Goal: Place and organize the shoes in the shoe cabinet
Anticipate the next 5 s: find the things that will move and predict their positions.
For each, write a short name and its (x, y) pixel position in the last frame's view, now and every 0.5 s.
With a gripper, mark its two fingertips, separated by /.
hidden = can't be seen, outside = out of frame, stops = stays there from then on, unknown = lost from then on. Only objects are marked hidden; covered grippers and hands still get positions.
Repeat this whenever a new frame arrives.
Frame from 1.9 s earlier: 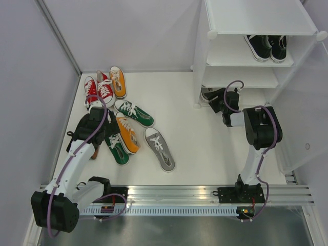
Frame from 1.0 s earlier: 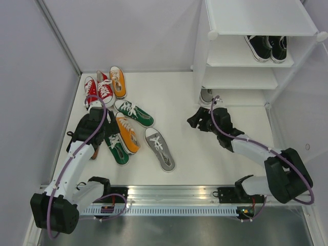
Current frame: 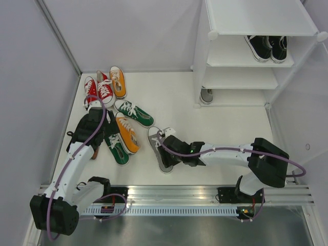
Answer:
grey sneaker: (160, 150) (164, 149) (174, 147) (209, 129) (224, 110) (225, 102) (223, 99) (223, 100) (223, 98) (220, 93) (219, 88)
robot's right gripper: (163, 162)/(172, 157) (163, 162)/(171, 158) (175, 156)/(175, 156) (220, 139)/(220, 139) (234, 121)/(234, 121) (228, 108)/(231, 109) (229, 101)/(239, 106) (225, 114)/(234, 123) (224, 111)/(229, 118) (225, 103)/(228, 107) (226, 93)/(227, 94)

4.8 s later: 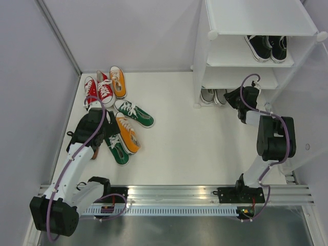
robot's right gripper: (225, 95)/(228, 98) (224, 94)/(229, 98) (223, 94)/(232, 99) (218, 98)/(224, 101) (225, 98)/(225, 98) (222, 97)/(229, 99) (223, 103)/(232, 107) (226, 108)/(229, 111) (223, 102)/(226, 104) (223, 101)/(225, 103) (223, 100)/(229, 103)

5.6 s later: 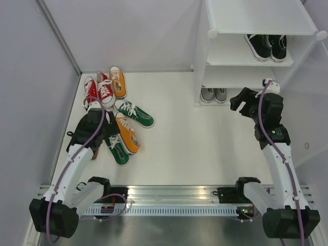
green sneaker: (116, 146) (116, 146) (116, 146) (116, 146) (116, 146) (116, 146) (123, 143) (143, 135) (163, 127) (176, 128) (188, 130)
orange sneaker: (127, 133) (127, 133) (127, 133) (127, 133) (127, 133) (127, 133) (126, 134) (124, 135) (122, 137) stops
robot's left gripper: (98, 134)/(115, 128) (100, 137)/(117, 131) (104, 141)/(120, 134) (111, 142)/(123, 136) (108, 147)/(116, 142) (111, 152)/(120, 146) (115, 148)/(115, 148) (112, 132)/(112, 132) (153, 125)/(153, 125) (191, 129)/(192, 129) (177, 124)/(193, 122)
robot's right gripper: (231, 99)/(246, 104) (198, 136)/(214, 133) (188, 149)/(202, 144) (186, 149)/(199, 144) (185, 149)/(198, 144) (185, 151)/(197, 146) (183, 150)/(196, 146) (184, 150)/(196, 145) (189, 142)/(203, 138) (202, 136)/(218, 137) (200, 140)/(215, 140)

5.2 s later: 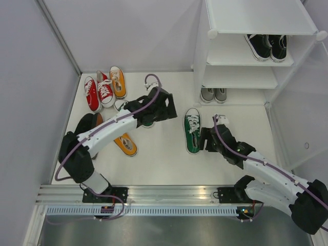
green sneaker: (193, 131) (193, 131) (193, 131) (192, 131) (202, 126) (222, 98) (226, 64) (221, 50) (218, 46) stops
robot's left gripper: (160, 117)/(176, 114) (119, 125)/(134, 119) (109, 131)/(124, 126) (104, 131)/(120, 126) stops
robot's right gripper: (198, 142)/(211, 143) (196, 141)/(207, 142) (193, 135)/(204, 136) (191, 143)/(201, 144) (203, 144)/(203, 144) (229, 113)/(229, 113) (231, 71)/(231, 71) (229, 59)/(229, 59) (223, 44)/(236, 47) (223, 59)/(240, 61) (218, 63)/(230, 63)

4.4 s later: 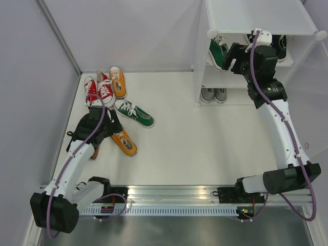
green sneaker: (218, 46) (218, 46) (218, 46) (217, 45) (216, 40) stops
robot's right gripper: (224, 57)/(242, 59) (217, 63)/(231, 64) (226, 55)/(226, 55) (225, 54)/(225, 54) (219, 51)/(219, 51) (217, 48)/(218, 49) (214, 47)/(232, 51) (194, 98)/(210, 96) (165, 124)/(177, 117) (141, 124)/(145, 119) (139, 126)/(143, 120)

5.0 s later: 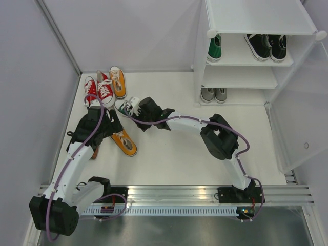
green sneaker: (134, 113) (134, 114) (134, 114) (137, 115) (163, 118) (210, 105) (239, 79) (237, 56) (234, 47) stops
robot's right gripper: (139, 126)/(143, 120) (139, 119)/(145, 112) (138, 124)/(142, 118) (140, 122)/(140, 122) (165, 128)/(165, 128) (205, 115)/(205, 115) (236, 91)/(236, 91) (233, 64)/(233, 64) (228, 53)/(229, 52) (222, 50)/(236, 48) (222, 55)/(240, 52)

